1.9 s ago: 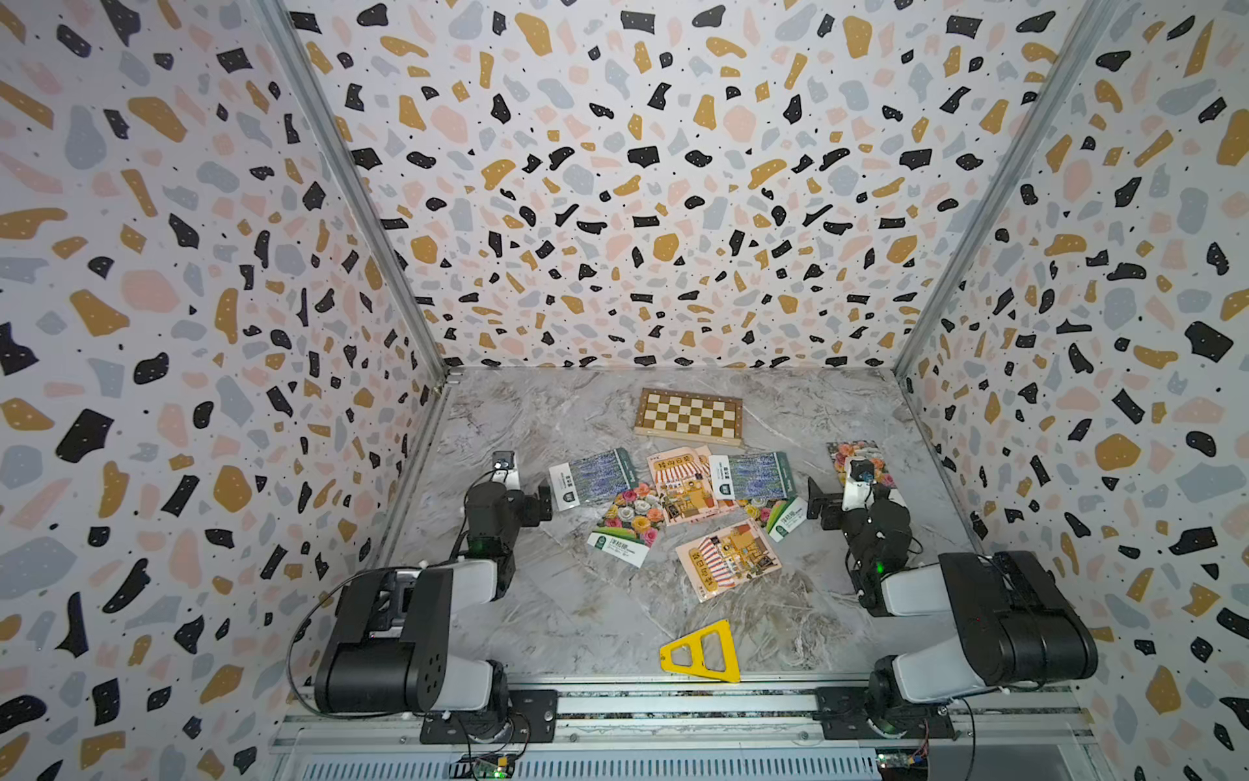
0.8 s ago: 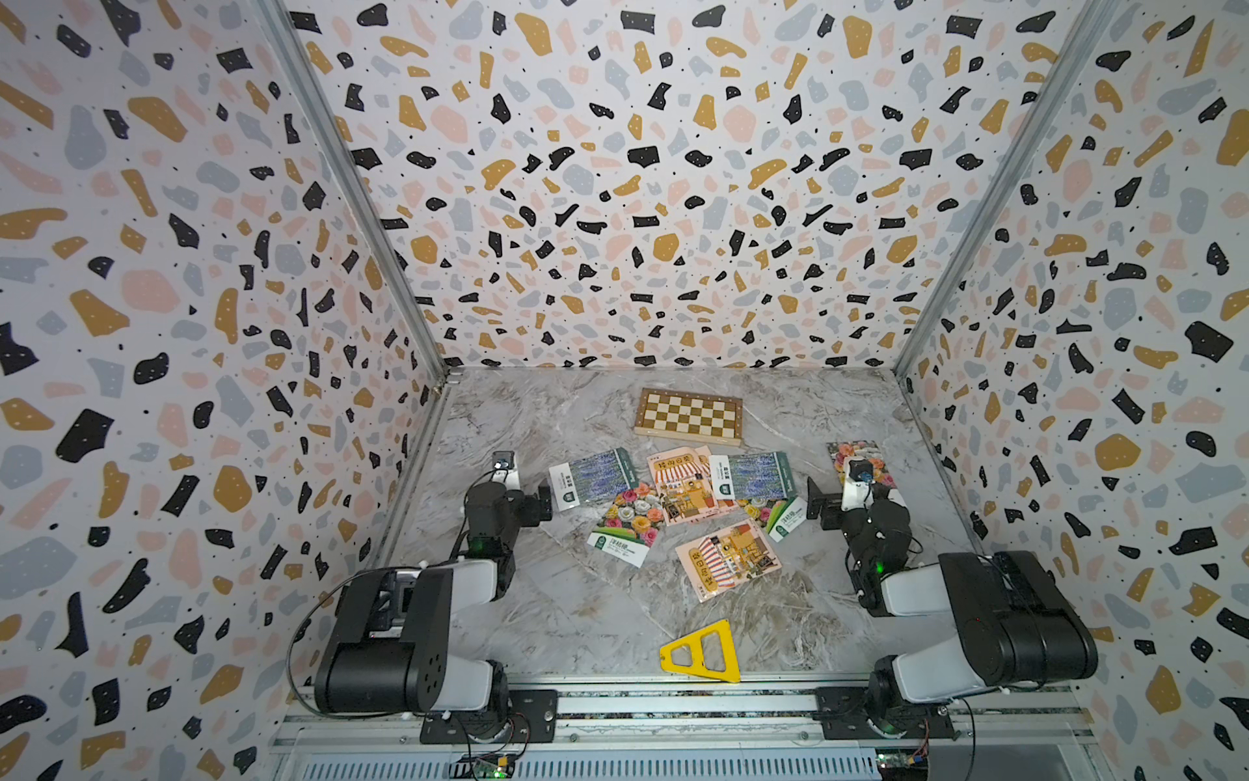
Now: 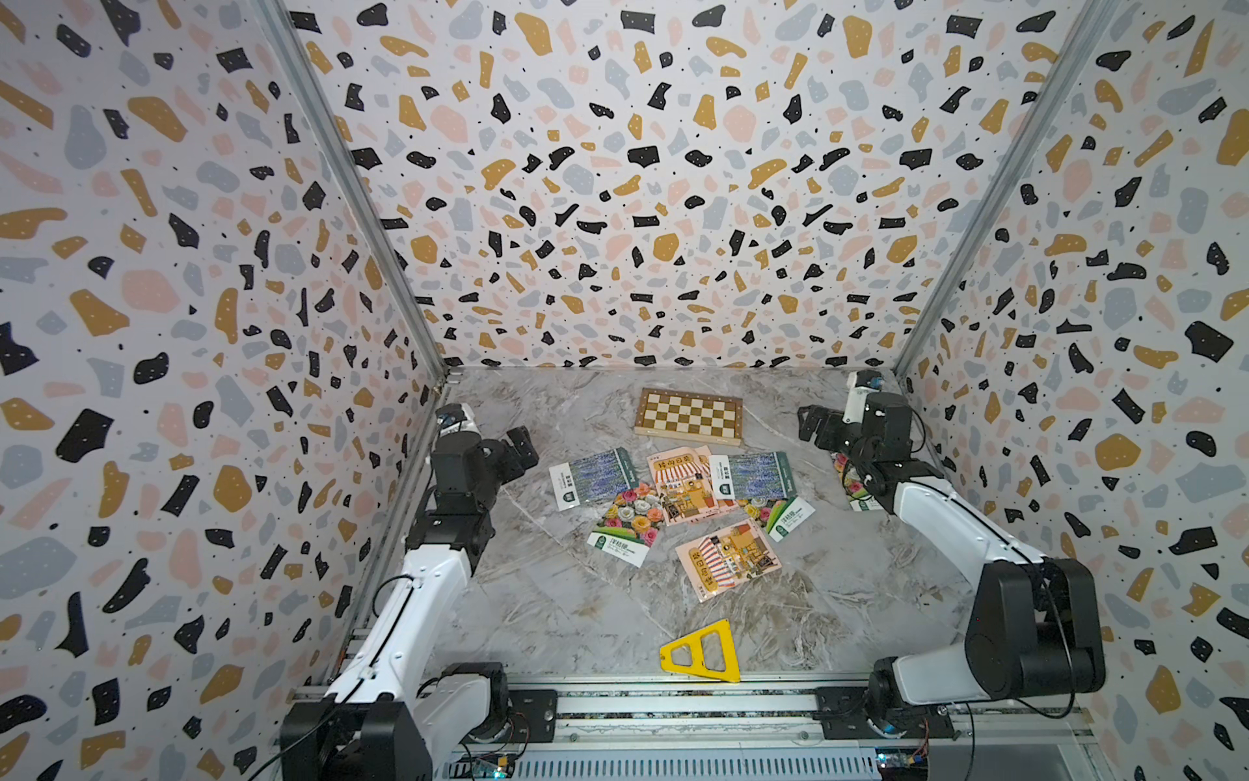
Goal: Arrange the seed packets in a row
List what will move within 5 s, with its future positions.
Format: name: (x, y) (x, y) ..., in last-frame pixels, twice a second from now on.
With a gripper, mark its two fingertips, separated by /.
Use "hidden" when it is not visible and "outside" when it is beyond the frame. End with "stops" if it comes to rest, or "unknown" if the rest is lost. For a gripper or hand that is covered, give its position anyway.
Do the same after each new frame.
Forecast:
lavender seed packet: (593, 478) (593, 478) (595, 485) (591, 504) (587, 516) (585, 514) (585, 510) (616, 448) (644, 402) (653, 402) (649, 422)
left gripper: (519, 428)/(474, 437) (560, 428)/(582, 449) (592, 450)/(608, 472) (598, 470)/(611, 493) (581, 483)/(592, 506) (575, 495)/(583, 517) (572, 502)/(578, 519) (593, 446)/(599, 454) (618, 404)/(624, 410) (627, 406)/(631, 411) (628, 410)/(631, 418)
right gripper: (800, 408)/(835, 410) (703, 451)/(726, 478) (683, 459)/(702, 481) (651, 473)/(669, 490) (622, 486)/(638, 498) (615, 489)/(627, 498) (612, 489)/(620, 495) (649, 437)/(655, 443) (680, 403)/(686, 410) (693, 394)/(700, 411) (702, 392)/(721, 411)

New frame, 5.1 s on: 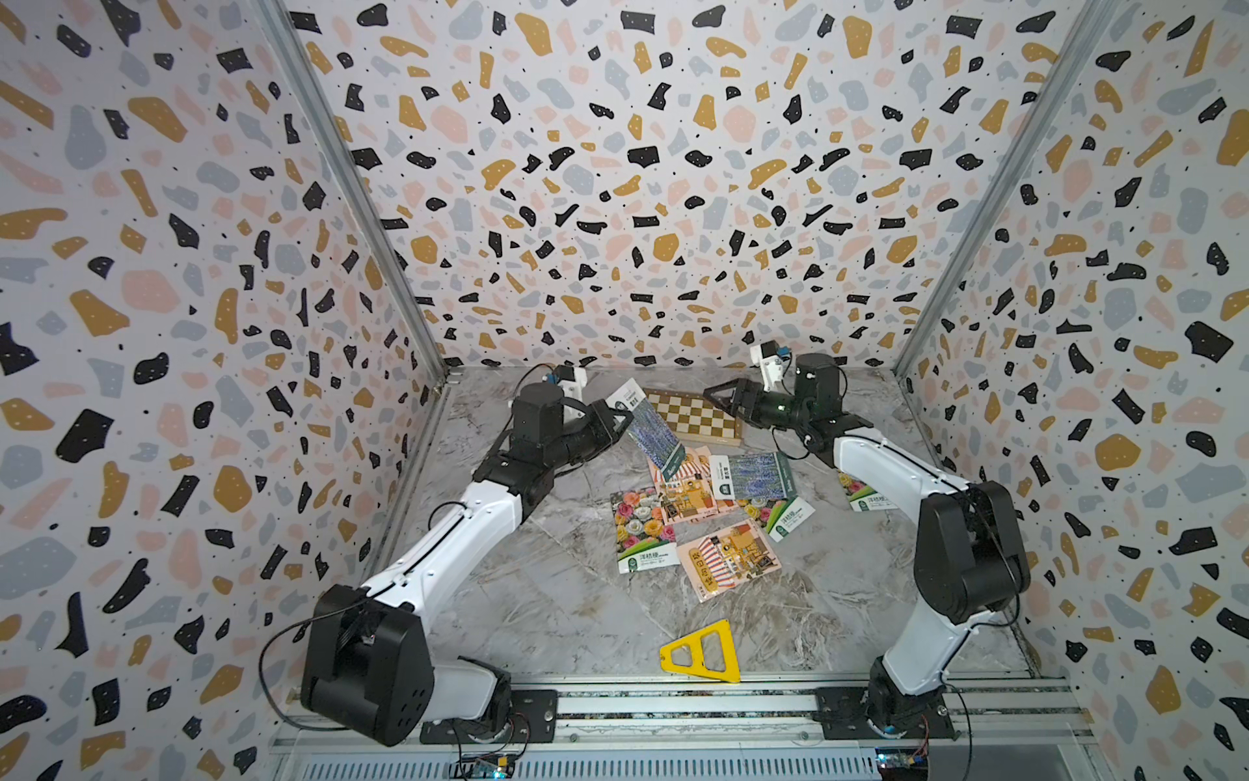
lavender seed packet: (646, 430) (665, 449) (669, 447) (662, 436) (648, 429) (632, 426) (616, 422) (558, 453) (501, 483) (480, 490) (478, 490)
left gripper: (626, 412)/(630, 420) (646, 420)/(648, 428) (650, 416)/(652, 424) (642, 411)/(644, 419) (635, 410)/(637, 417) (623, 409)/(625, 417) (611, 408)/(613, 416) (547, 435)/(550, 443) (488, 456)/(491, 465) stops
right gripper: (703, 392)/(726, 410) (679, 416)/(695, 432) (675, 420)/(689, 433) (681, 415)/(692, 431) (691, 414)/(701, 430) (707, 413)/(718, 432) (723, 412)/(734, 433) (748, 414)/(761, 436) (767, 415)/(781, 437) stops

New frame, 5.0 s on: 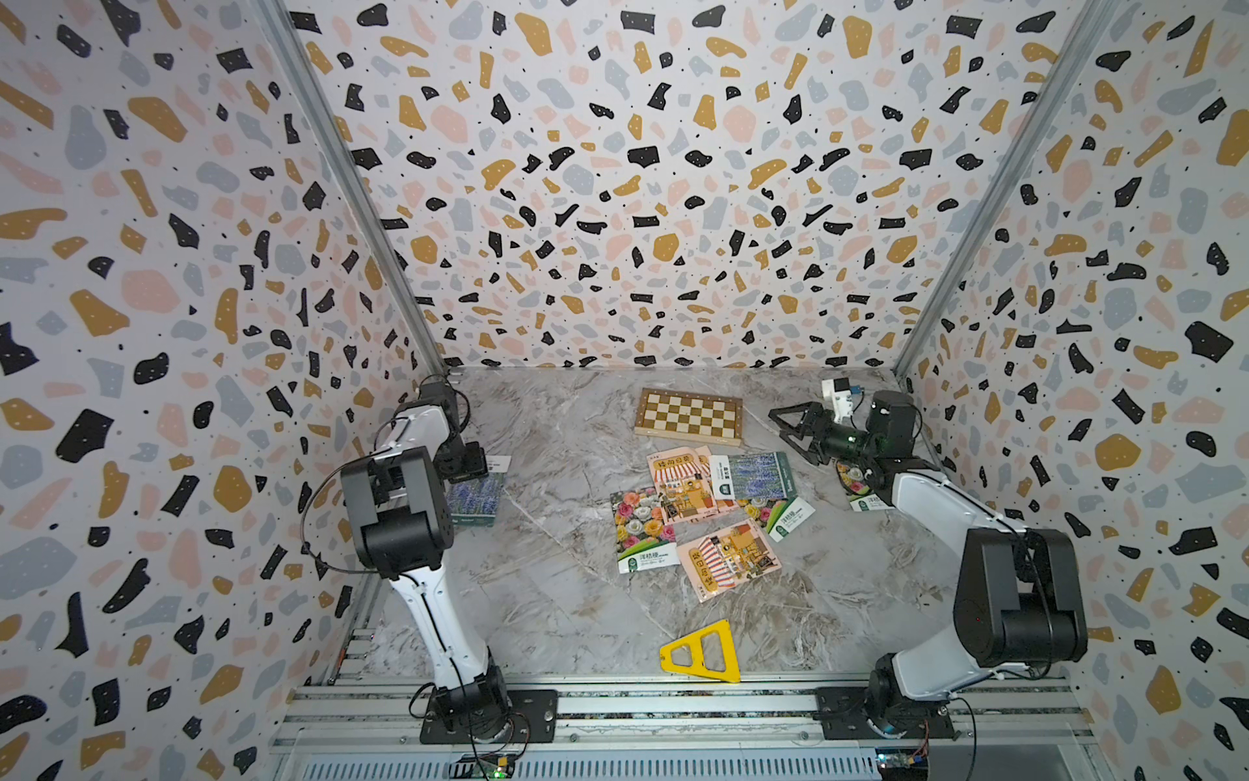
lavender seed packet: (753, 476) (753, 476) (753, 476) (753, 476) (753, 476) (753, 476) (753, 476) (753, 476) (751, 478) (746, 433) (713, 421)
left gripper: (484, 461)/(486, 473) (488, 463)/(492, 474) (484, 465)/(488, 478) (470, 469)/(474, 482) (469, 449)/(479, 473) (494, 408)/(514, 435) (565, 429)/(588, 455) (582, 433)/(605, 457) (586, 433)/(615, 457) (619, 424)/(654, 439) (642, 410)/(667, 421)
right gripper: (769, 412)/(781, 435) (769, 414)/(781, 437) (769, 414)/(781, 437) (769, 414)/(781, 437) (767, 420)/(784, 441) (774, 435)/(790, 452) (788, 455)/(800, 469) (777, 463)/(786, 473) (784, 467)/(790, 473) (783, 420)/(786, 426) (752, 407)/(756, 413)

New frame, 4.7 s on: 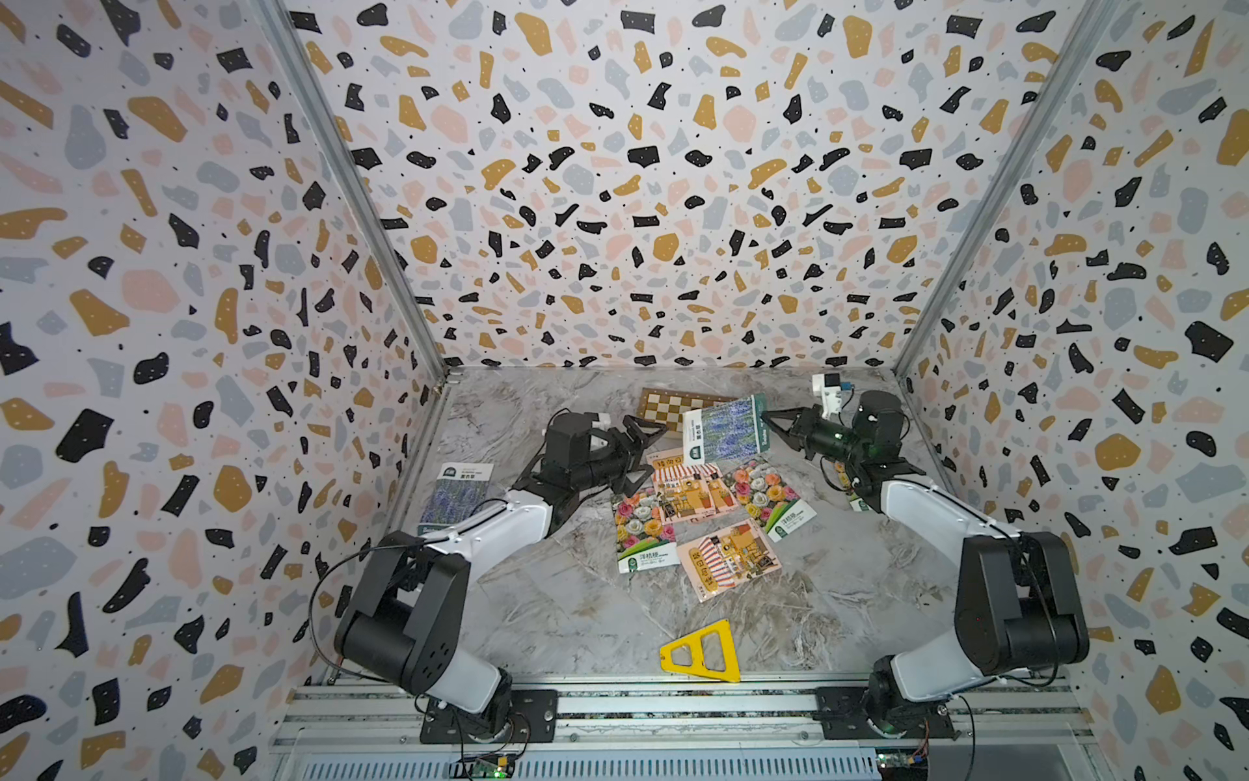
lavender seed packet: (726, 430) (706, 417) (688, 415) (674, 432) (670, 438) (675, 445) (674, 438) (675, 412) (675, 408) (679, 406) (664, 418)
left gripper: (632, 416)/(667, 430) (648, 408)/(667, 417) (654, 407)/(663, 413) (645, 418)/(650, 425) (650, 411)/(653, 418) (660, 413)/(662, 421) (652, 409)/(654, 417) (650, 403)/(656, 410) (654, 396)/(660, 404) (657, 396)/(661, 402) (639, 404)/(643, 411)
right gripper: (761, 412)/(765, 418) (747, 404)/(751, 411) (737, 398)/(747, 410) (732, 400)/(755, 423) (700, 410)/(721, 431) (675, 423)/(692, 437) (684, 417)/(698, 430) (689, 399)/(695, 408) (691, 392)/(697, 400) (698, 392)/(706, 402) (706, 403)/(721, 422)

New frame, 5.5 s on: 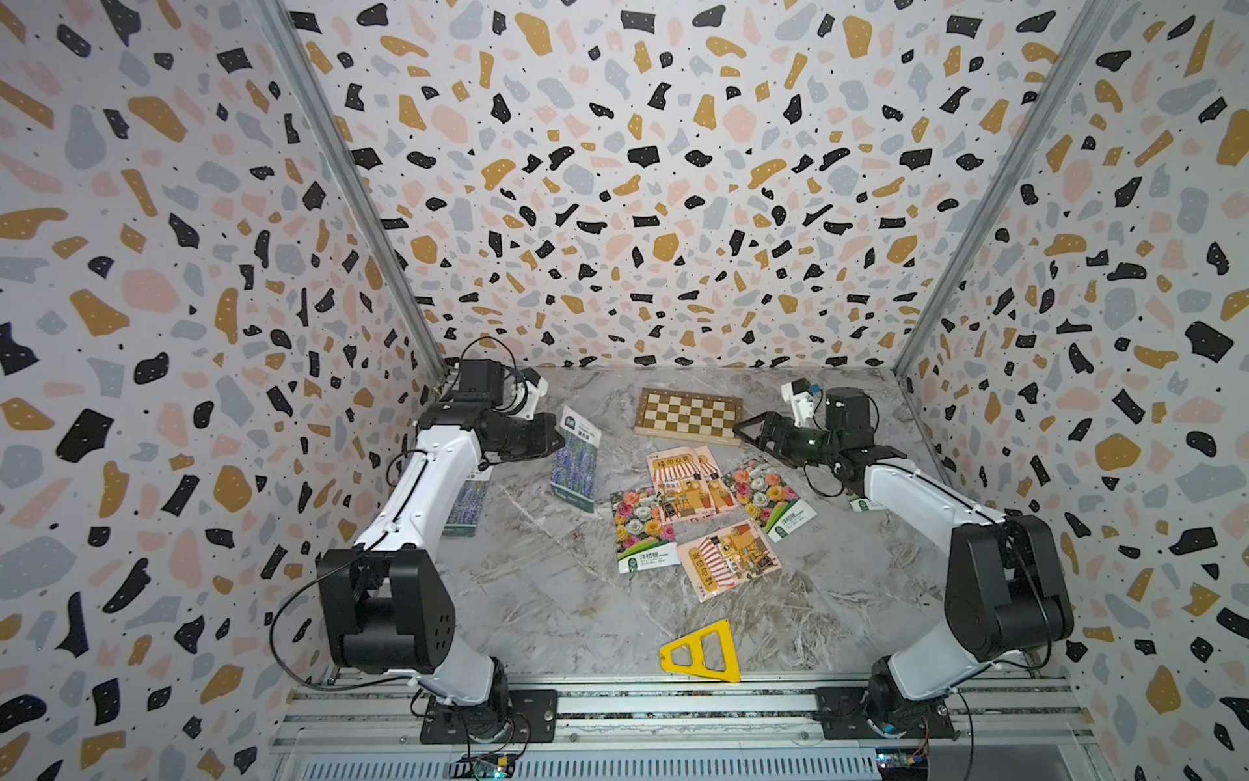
lavender seed packet: (576, 459) (525, 492) (516, 500) stops
multicolour flower seed packet: (769, 498) (769, 498) (769, 498) (769, 498) (769, 498) (769, 498) (769, 498) (769, 498) (795, 510) (838, 526) (847, 529)
orange striped seed packet: (689, 484) (689, 484) (689, 484) (689, 484) (689, 484) (689, 484) (689, 484) (689, 484) (725, 498) (771, 518) (779, 521)
left gripper: (562, 435)/(564, 445) (521, 459)/(521, 469) (511, 466)/(511, 476) (505, 470)/(505, 481) (505, 469)/(505, 482) (496, 441)/(501, 465) (489, 428)/(502, 459) (495, 442)/(512, 476) (501, 441)/(518, 474) (512, 440)/(533, 465) (564, 459)/(585, 484)
right gripper: (734, 426)/(749, 443) (722, 437)/(744, 455) (723, 433)/(744, 453) (722, 435)/(743, 454) (720, 437)/(742, 455) (702, 450)/(721, 468) (674, 471)/(690, 491) (639, 482)/(649, 509) (674, 478)/(681, 505) (713, 484)/(724, 504) (691, 499)/(705, 512)

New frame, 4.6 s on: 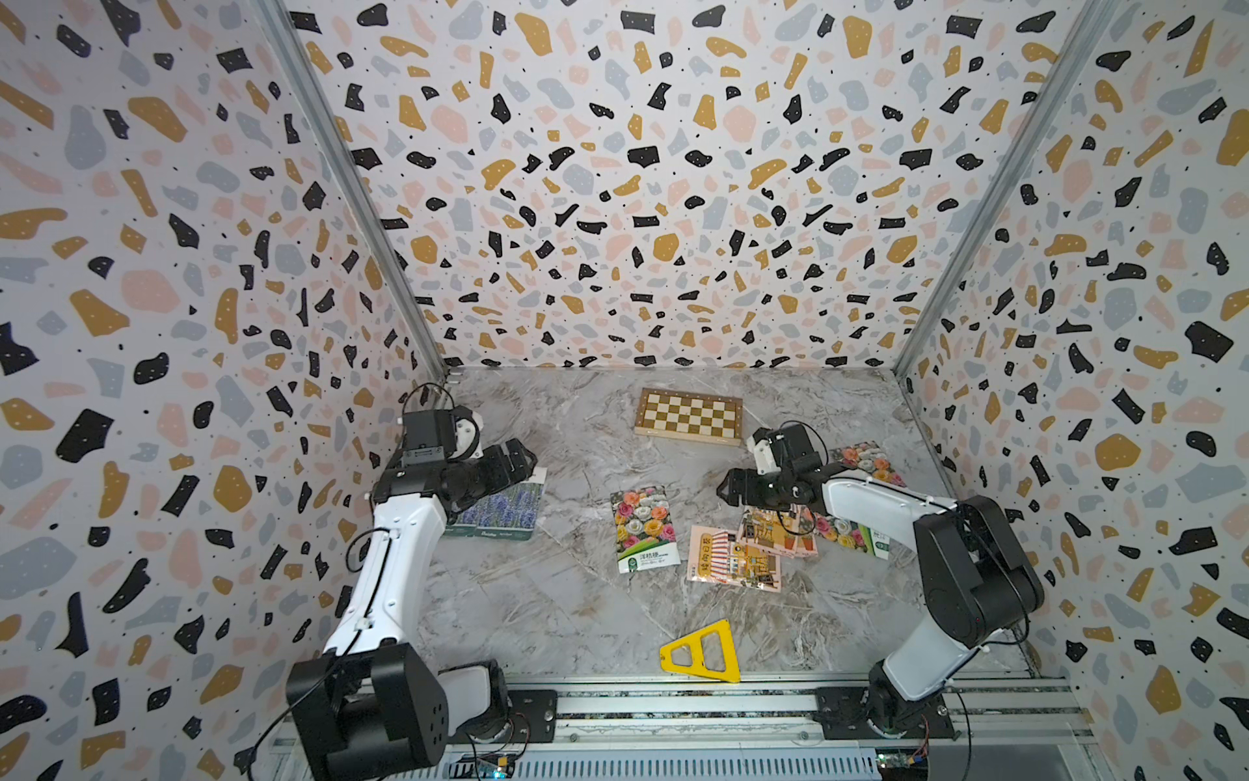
multicolour flower seed packet: (644, 529) (644, 529) (644, 529) (645, 530) (644, 532) (639, 533) (636, 533) (641, 526) (644, 515) (626, 517) (580, 511)
left gripper: (515, 439)/(537, 463) (576, 464)/(598, 490) (613, 487)/(633, 514) (614, 501)/(631, 526) (616, 505)/(631, 528) (614, 509)/(627, 530) (614, 514)/(624, 532) (618, 513)/(625, 527) (620, 507)/(626, 517) (591, 481)/(600, 504) (547, 467)/(558, 501)
right gripper: (716, 486)/(730, 504) (684, 502)/(699, 514) (665, 512)/(681, 519) (664, 513)/(679, 521) (656, 514)/(670, 522) (645, 511)/(658, 519) (640, 511)/(650, 518) (644, 508)/(652, 513) (648, 498)/(654, 502) (635, 498)/(641, 502) (591, 492)/(597, 497)

